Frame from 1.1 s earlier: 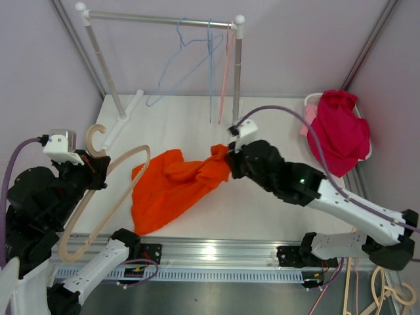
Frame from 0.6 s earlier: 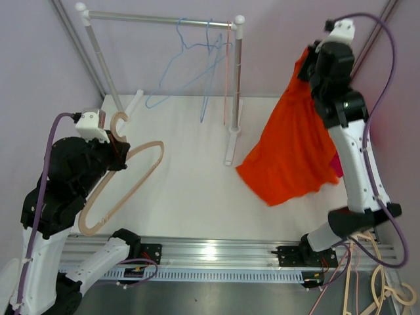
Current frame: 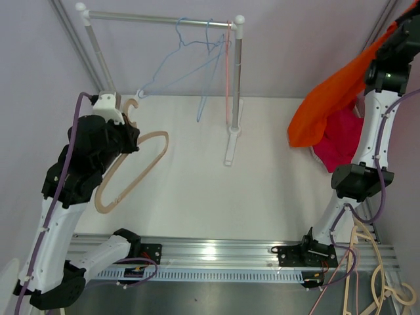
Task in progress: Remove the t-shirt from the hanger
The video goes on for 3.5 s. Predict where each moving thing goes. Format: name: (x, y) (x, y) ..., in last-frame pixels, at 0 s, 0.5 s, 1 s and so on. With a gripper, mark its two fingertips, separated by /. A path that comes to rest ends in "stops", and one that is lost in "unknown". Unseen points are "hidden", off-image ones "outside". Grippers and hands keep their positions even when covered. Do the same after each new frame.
orange t-shirt: (339, 93) (343, 110) (336, 113) stops
beige plastic hanger: (130, 159) (129, 148) (122, 131) (125, 95) (137, 70) (146, 57) (151, 59) (152, 60)
robot's left gripper: (137, 130)/(137, 130) (127, 116)/(127, 116) (117, 104)/(117, 104) (114, 68)/(114, 68) (136, 40)/(136, 40) (149, 32)/(149, 32) (132, 54)/(155, 52) (97, 123)/(125, 124)
robot's right gripper: outside (406, 35)/(406, 35) (376, 4)/(400, 18) (311, 54)/(335, 55) (277, 77)/(299, 73) (265, 84)/(287, 78) (258, 91)/(280, 84) (257, 123)/(277, 116)

